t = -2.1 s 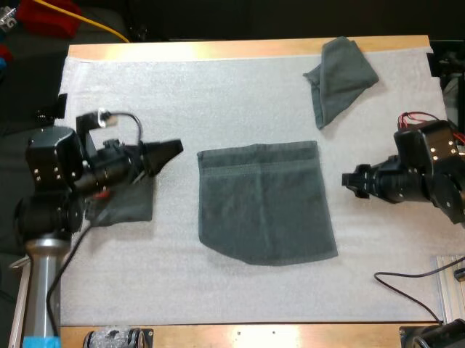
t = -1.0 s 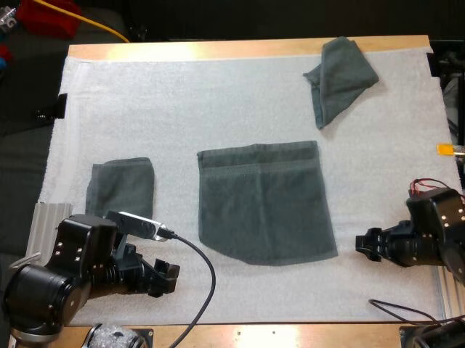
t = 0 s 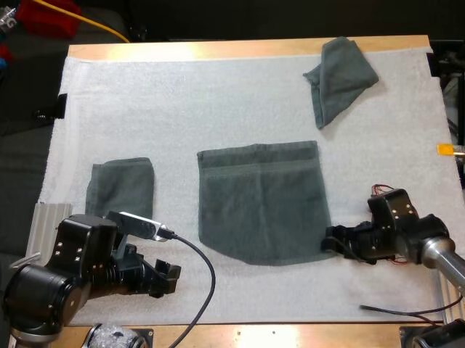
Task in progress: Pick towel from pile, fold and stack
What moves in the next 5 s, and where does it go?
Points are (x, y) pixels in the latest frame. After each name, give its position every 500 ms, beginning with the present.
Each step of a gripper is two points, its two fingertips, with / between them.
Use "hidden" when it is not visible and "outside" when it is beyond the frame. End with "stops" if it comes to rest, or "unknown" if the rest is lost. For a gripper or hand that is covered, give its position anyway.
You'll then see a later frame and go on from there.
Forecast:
robot's left gripper: (146, 261)/(180, 265) (146, 261)/(180, 265) (170, 247)/(200, 252) (177, 246)/(206, 251) (177, 246)/(206, 251) (177, 246)/(206, 251) (177, 246)/(206, 251) (179, 246)/(207, 251) (200, 258)/(223, 259) (212, 247)/(235, 242) (217, 242)/(239, 235)
robot's right gripper: (325, 246)/(348, 246) (325, 243)/(335, 245) (344, 230)/(345, 231) (333, 243)/(356, 244) (324, 243)/(344, 246) (318, 240)/(336, 245) (330, 244)/(332, 244) (347, 236)/(348, 236) stops

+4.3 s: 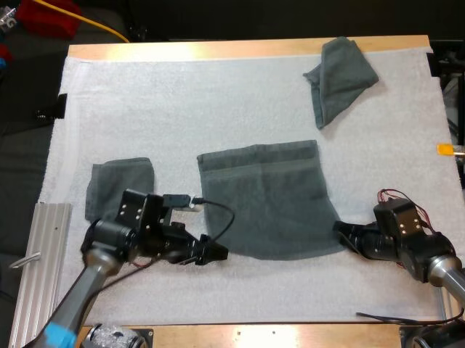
dark gray towel: (267, 202) (267, 202) (267, 202) (267, 202) (267, 203) (267, 203) (267, 204) (267, 210) (266, 219) (265, 219) (263, 209)
robot's left gripper: (208, 251)/(230, 248) (217, 241)/(239, 235) (212, 241)/(236, 235) (222, 244)/(243, 237) (236, 248)/(244, 242) (232, 259)/(246, 247) (231, 259)/(236, 256) (224, 259)/(224, 259) (217, 283)/(218, 283) (229, 279)/(229, 279) (231, 238)/(231, 238)
robot's right gripper: (347, 236)/(348, 237) (346, 237)/(347, 237) (346, 237)/(347, 237) (346, 237)/(347, 237) (345, 238)/(346, 238) (345, 238)/(346, 238) (345, 238)/(346, 238) (347, 234)/(348, 234) (338, 255)/(339, 255) (326, 244)/(327, 244) (319, 213)/(320, 213)

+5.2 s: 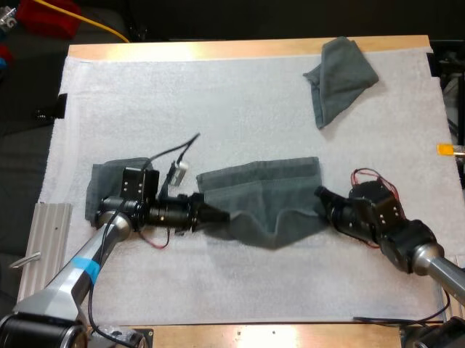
dark gray towel: (262, 204) (263, 199) (263, 194) (262, 192) stops
robot's left gripper: (232, 216)/(232, 216) (232, 185)/(232, 185) (225, 186)/(225, 186) (222, 181)/(223, 180) (217, 176)/(217, 176) (215, 187)/(223, 168) (212, 173)/(220, 159) (182, 198)/(202, 194) (168, 237)/(191, 235) (168, 243)/(190, 241) (169, 244)/(191, 242)
robot's right gripper: (322, 203)/(323, 203) (320, 177)/(320, 177) (319, 169)/(319, 170) (320, 162)/(321, 162) (318, 155)/(319, 155) (312, 150)/(327, 157) (304, 150)/(332, 157) (320, 184)/(353, 181) (331, 205)/(366, 197) (343, 179)/(375, 174) (337, 174)/(365, 171)

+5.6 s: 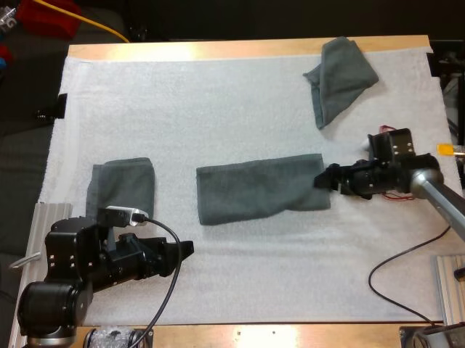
dark gray towel: (262, 189) (261, 189) (260, 190) (272, 191) (308, 198) (331, 203) (335, 203) (324, 203) (314, 203) (308, 203) (304, 203)
robot's left gripper: (169, 244)/(191, 242) (173, 249)/(194, 247) (174, 252)/(194, 250) (180, 256)/(199, 254) (186, 268)/(205, 268) (186, 268)/(205, 268) (185, 247)/(204, 251) (185, 240)/(205, 242) (184, 229)/(205, 233) stops
robot's right gripper: (320, 183)/(345, 181) (300, 181)/(323, 180) (292, 187)/(311, 187) (314, 193)/(315, 193) (353, 199)/(355, 198) (388, 198)/(390, 197) (374, 198)/(376, 197) (344, 194)/(346, 193) (316, 198)/(318, 198) (296, 208)/(298, 207) (277, 203)/(302, 195)

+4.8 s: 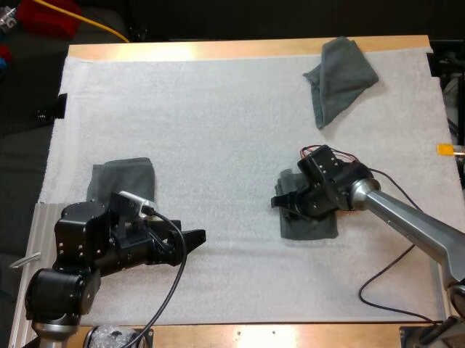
robot's right gripper: (286, 210)/(303, 205) (273, 194)/(297, 185) (288, 205)/(315, 195) (301, 201)/(329, 191) (306, 195)/(333, 185) (307, 197)/(334, 187) (319, 198)/(333, 193) (341, 201)/(349, 196) (356, 200)/(362, 193) (330, 200)/(343, 192) (313, 210)/(341, 194)

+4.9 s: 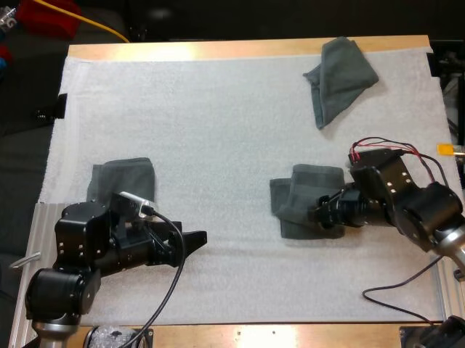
dark gray towel: (310, 202) (310, 202) (310, 202) (310, 202) (310, 202) (312, 203) (315, 203) (309, 194) (265, 185) (193, 172) (146, 167)
robot's left gripper: (185, 229)/(205, 233) (214, 221)/(232, 219) (264, 216)/(284, 208) (274, 216)/(293, 203) (280, 206)/(299, 191) (293, 219)/(314, 202) (309, 224)/(327, 212) (317, 214)/(319, 214) (288, 184)/(289, 184) (190, 176)/(191, 176) (136, 166)/(138, 166)

